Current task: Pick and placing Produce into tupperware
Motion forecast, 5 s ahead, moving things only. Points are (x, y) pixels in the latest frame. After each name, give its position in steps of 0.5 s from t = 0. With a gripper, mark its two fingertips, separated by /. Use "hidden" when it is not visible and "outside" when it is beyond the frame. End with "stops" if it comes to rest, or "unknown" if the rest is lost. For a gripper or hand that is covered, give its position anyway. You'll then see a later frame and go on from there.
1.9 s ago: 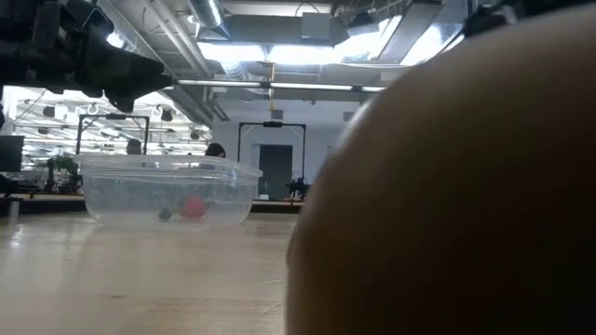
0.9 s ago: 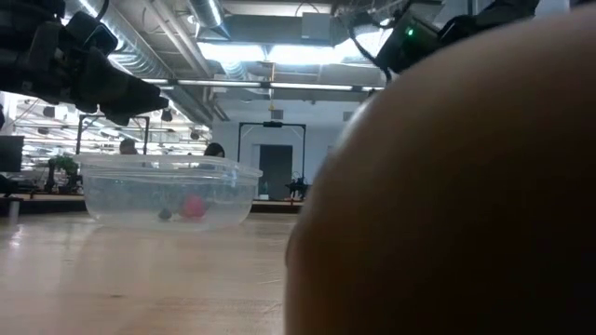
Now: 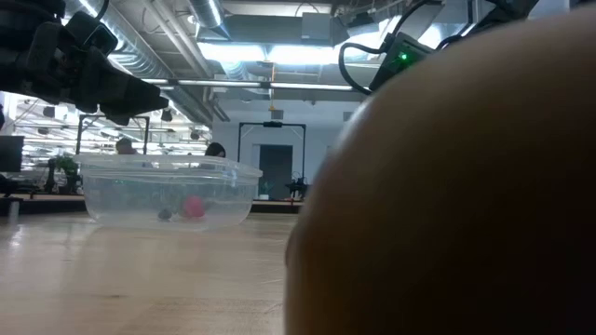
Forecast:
dark round berry: hidden hidden hidden (255, 94) (206, 153) (204, 178) (202, 191) (201, 201) (199, 211) stops
robot's left gripper: (168, 104)/(160, 95) (168, 104)/(160, 95) (168, 104)/(160, 96) (168, 105)/(161, 97) (167, 110)/(159, 102) (167, 111)/(159, 103) (167, 112)/(159, 104) stops
robot's right gripper: (382, 226)/(383, 221) (383, 225)/(384, 223) (343, 188)/(345, 188) (249, 74)/(252, 77) (200, 152)/(204, 152) (199, 183)/(203, 181) (197, 181)/(203, 179) (225, 139)/(231, 142) (258, 113)/(264, 124) (301, 166)/(301, 174) (311, 186)/(313, 191)

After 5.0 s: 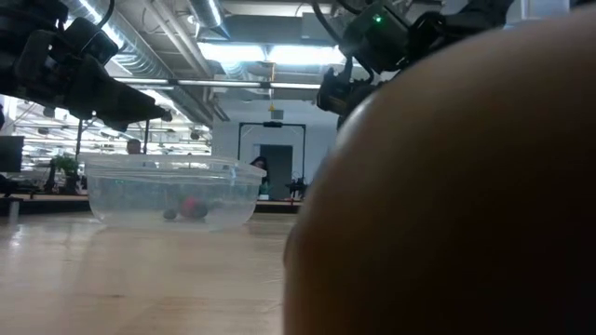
dark oblong berry: hidden hidden hidden hidden hidden (265, 132) (239, 148) (205, 168) (192, 176) stops
robot's right gripper: (311, 186)/(313, 191) (312, 216)/(312, 213) (320, 223)/(319, 219) (318, 221)/(318, 219) (318, 220)/(318, 219) (275, 155)/(277, 156) (223, 105)/(225, 108) (188, 165)/(191, 166) stops

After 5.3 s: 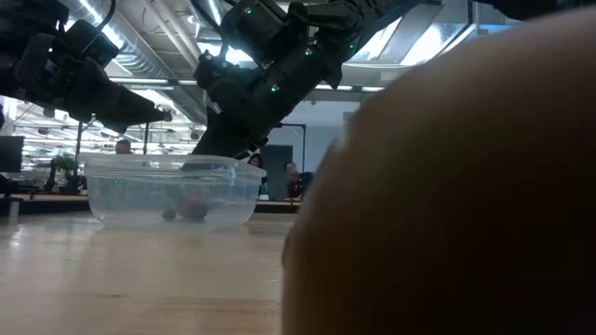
dark oblong berry: (190, 181) (180, 213) stops
small blueberry: hidden hidden hidden hidden hidden hidden hidden hidden hidden (265, 115) (211, 112)
robot's right gripper: (185, 167)/(194, 169) (212, 127)/(220, 135) (302, 164)/(306, 170) (338, 216)/(337, 216) (340, 218)/(339, 219) (342, 231)/(341, 228) (346, 234)/(345, 232) (348, 235)/(348, 234) (343, 230)/(343, 230) (264, 117)/(265, 119) (210, 105)/(212, 106)

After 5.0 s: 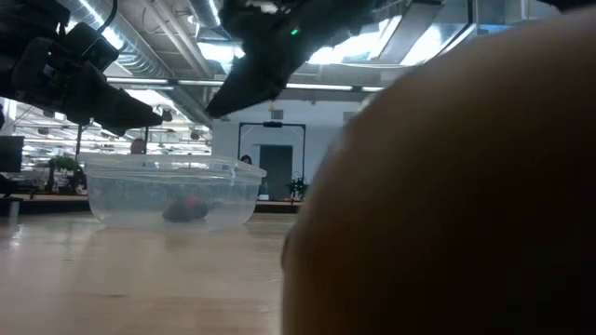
small blueberry: (211, 112) (215, 134) (218, 157) (221, 180) (223, 194) (225, 209) (225, 215) stops
robot's right gripper: (210, 105)/(212, 106) (204, 149)/(206, 149) (222, 172)/(225, 172) (221, 172)/(225, 172) (218, 171)/(225, 171) (218, 166)/(226, 167) (231, 132)/(239, 136) (252, 63)/(261, 70) (271, 32)/(278, 41) (367, 33)/(368, 49) (463, 95)/(444, 113)

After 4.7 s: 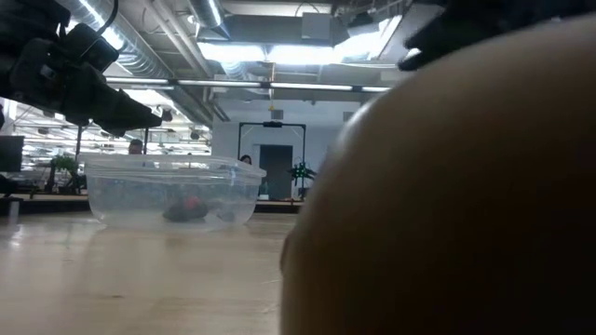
robot's right gripper: (403, 37)/(397, 58) (500, 114)/(472, 132) (516, 148)/(487, 158) (519, 189)/(499, 198) (528, 210)/(507, 217) (508, 227)/(491, 230) (495, 242)/(481, 241) (498, 245)/(486, 245) (497, 242)/(484, 243) stops

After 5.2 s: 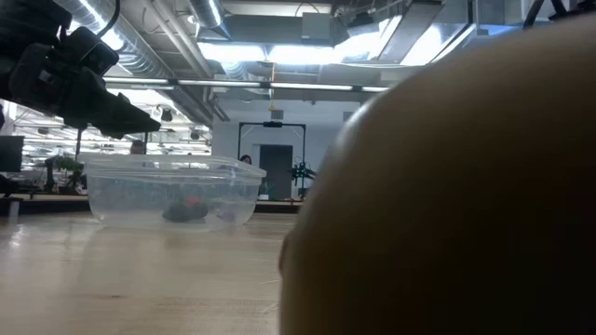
robot's right gripper: (493, 242)/(485, 243) (491, 243)/(484, 242) (490, 242)/(483, 241) (487, 239)/(481, 239) (479, 234)/(476, 234) (476, 231)/(473, 231) (470, 224)/(468, 225) (462, 216)/(462, 217) (443, 203)/(443, 203) (483, 150)/(484, 154) (540, 181)/(519, 181)

